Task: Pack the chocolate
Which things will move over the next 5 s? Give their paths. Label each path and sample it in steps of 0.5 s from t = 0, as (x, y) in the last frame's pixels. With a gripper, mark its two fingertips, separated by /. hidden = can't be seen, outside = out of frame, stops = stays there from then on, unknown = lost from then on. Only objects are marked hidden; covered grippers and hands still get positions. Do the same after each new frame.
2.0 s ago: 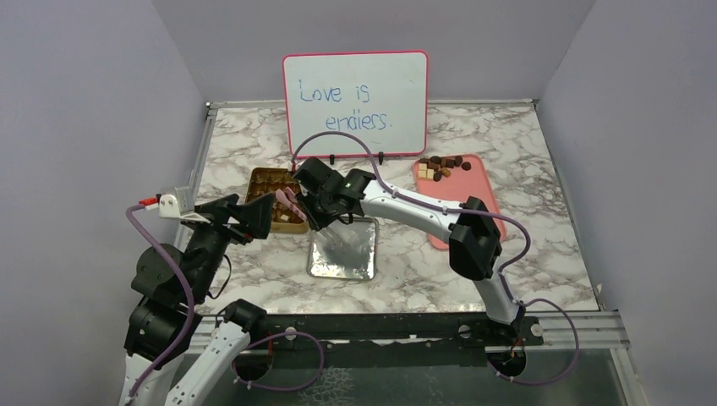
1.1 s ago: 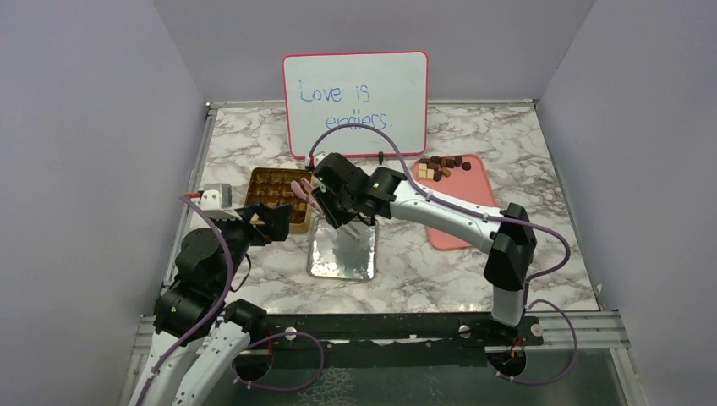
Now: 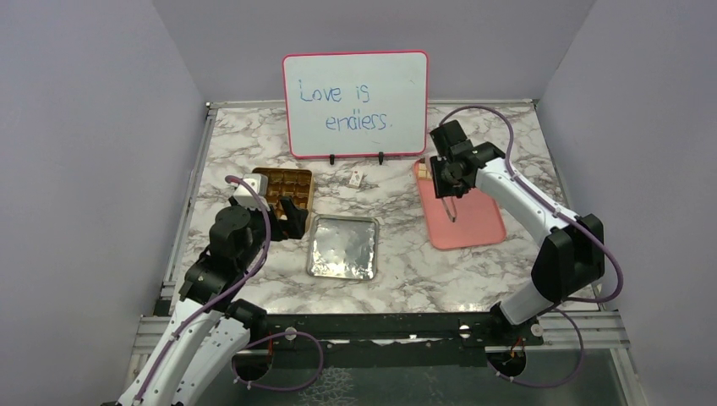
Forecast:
pink-tipped tongs: (441, 191) (448, 193) (449, 199) (449, 195) (449, 196) (449, 198) (449, 198) (454, 197) (458, 198) (464, 200) (463, 203)
dark round chocolate: hidden (437, 177) (437, 177) (437, 177) hidden hidden hidden hidden hidden (454, 182) (454, 183)
robot's right gripper: (440, 195)/(450, 194) (447, 201)/(458, 200) (446, 205)/(456, 204) (446, 201)/(456, 201) (445, 202)/(454, 201) (445, 204)/(455, 203) (446, 203)/(454, 202) (451, 203)/(457, 202) (453, 196)/(462, 196) (461, 206)/(471, 205) (459, 206)/(470, 206)

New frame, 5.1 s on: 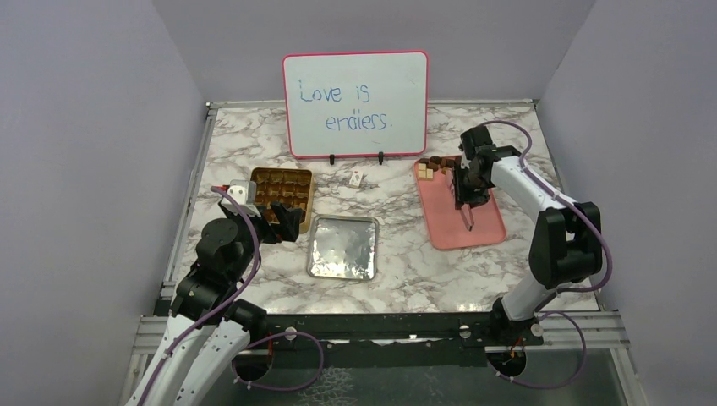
pink-tipped tongs: (463, 203) (463, 203) (446, 194) (384, 200) (320, 209) (299, 213) (298, 214) (314, 212) (336, 209) (350, 211) (374, 204)
robot's left gripper: (266, 205)/(300, 208) (266, 205)/(300, 208) (265, 205)/(298, 207) (255, 195)/(288, 197) (238, 191)/(272, 192) (227, 189)/(262, 189) (231, 191)/(266, 190) (246, 198)/(277, 195) (278, 197)/(302, 190) (296, 204)/(320, 197) (298, 206)/(327, 202)
robot's right gripper: (458, 207)/(468, 207) (459, 206)/(466, 206) (450, 200)/(455, 199) (382, 208)/(386, 206) (319, 219)/(323, 216) (298, 222)/(303, 218) (301, 225)/(308, 219) (322, 219)/(329, 213) (343, 220)/(349, 213) (355, 220)/(361, 213) (375, 212)/(383, 206)

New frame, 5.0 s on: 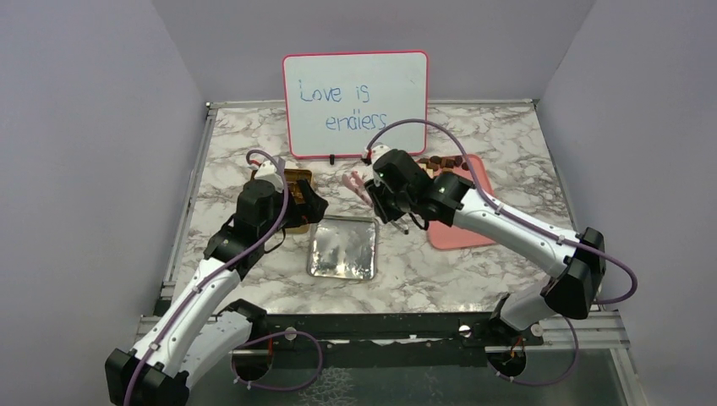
pink-tipped tongs: (375, 203) (431, 181) (444, 182) (440, 187) (440, 191) (442, 193) (442, 192) (387, 202) (317, 215) (288, 213) (282, 212)
robot's left gripper: (297, 206)/(326, 202) (290, 207)/(320, 208) (289, 206)/(319, 208) (289, 206)/(319, 208) (289, 206)/(319, 208) (288, 205)/(319, 208) (281, 203)/(312, 205) (260, 191)/(293, 190) (248, 184)/(280, 183) (240, 186)/(272, 185) (239, 187)/(272, 186)
robot's right gripper: (378, 210)/(386, 204) (430, 186)/(439, 184) (443, 190)/(452, 189) (438, 195)/(447, 194) (438, 198)/(447, 197) (442, 200)/(448, 199) (444, 201)/(450, 200) (389, 209)/(394, 207) (315, 220)/(320, 217) (290, 224)/(295, 221) (283, 225)/(290, 219)

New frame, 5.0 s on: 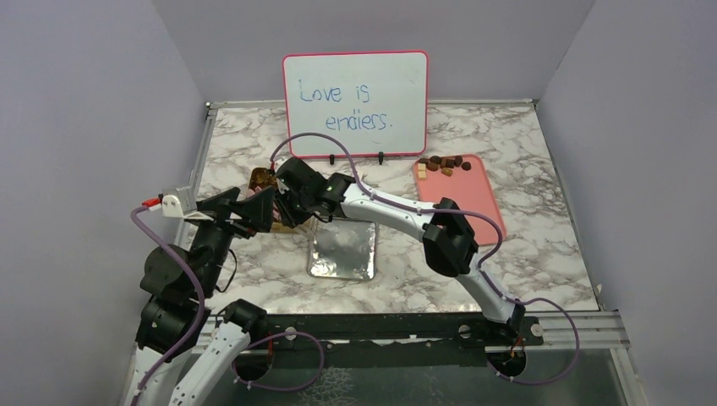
pink-tipped tongs: (281, 212) (298, 210) (351, 214) (424, 190) (455, 185) (457, 187) (457, 189) (458, 190) (459, 189) (456, 185) (423, 189)
robot's left gripper: (239, 187)/(271, 185) (245, 196)/(279, 192) (264, 204)/(297, 201) (270, 205)/(303, 205) (271, 205)/(303, 206) (270, 205)/(303, 206) (271, 205)/(303, 206) (271, 205)/(303, 206) (270, 205)/(303, 206) (269, 205)/(302, 206) (255, 203)/(289, 203)
robot's right gripper: (283, 225)/(290, 219) (302, 220)/(309, 214) (355, 222)/(363, 216) (427, 194)/(436, 192) (455, 193)/(465, 192) (454, 195)/(465, 194) (452, 194)/(464, 193) (454, 195)/(462, 194) (457, 194)/(463, 194) (456, 190)/(461, 190) (421, 199)/(426, 198)

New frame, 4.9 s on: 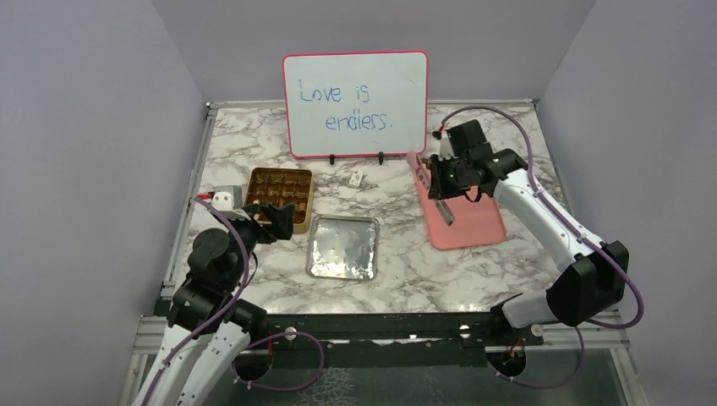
pink-tipped tongs: (430, 188) (371, 193) (326, 194) (325, 200) (346, 195) (389, 184) (415, 182) (430, 187) (435, 189) (435, 192) (436, 195)
robot's left gripper: (258, 204)/(292, 203) (242, 204)/(276, 200) (237, 204)/(272, 199) (236, 205)/(270, 199) (236, 205)/(271, 199) (251, 203)/(285, 200) (266, 204)/(299, 204) stops
robot's right gripper: (430, 196)/(435, 195) (372, 202)/(377, 200) (328, 204)/(334, 201) (327, 213)/(334, 208) (337, 208)/(344, 203) (385, 189)/(394, 186) (425, 188)/(435, 185) (435, 193)/(444, 191) (434, 196)/(443, 194) stops

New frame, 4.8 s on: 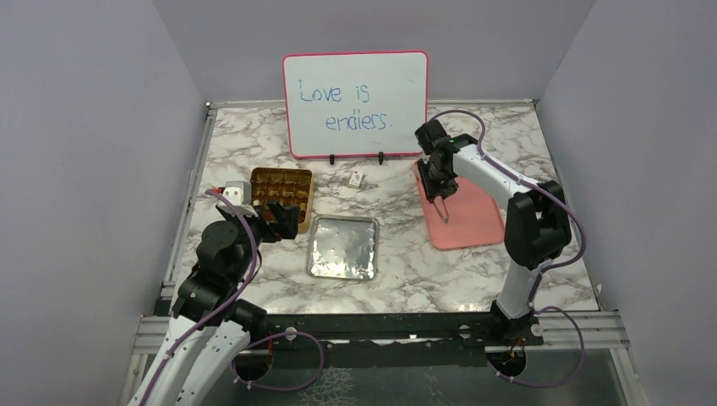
pink-tipped tongs: (435, 194) (437, 197) (440, 199) (443, 201) (445, 206) (445, 206) (410, 201) (357, 196) (330, 199) (312, 201) (338, 198)
robot's left gripper: (264, 205)/(297, 205) (264, 205)/(297, 205) (263, 205)/(296, 205) (262, 205)/(295, 205) (262, 205)/(295, 205) (262, 205)/(295, 205) (259, 205)/(292, 205) (249, 203)/(283, 202) (238, 199)/(272, 197) stops
robot's right gripper: (432, 200)/(441, 198) (435, 201)/(443, 199) (441, 206)/(450, 204) (442, 205)/(451, 203) (443, 213)/(453, 211) (445, 214)/(451, 213) (424, 203)/(429, 201) (360, 205)/(364, 202) (317, 207)/(321, 204) (314, 211)/(321, 206) (325, 212)/(332, 207)

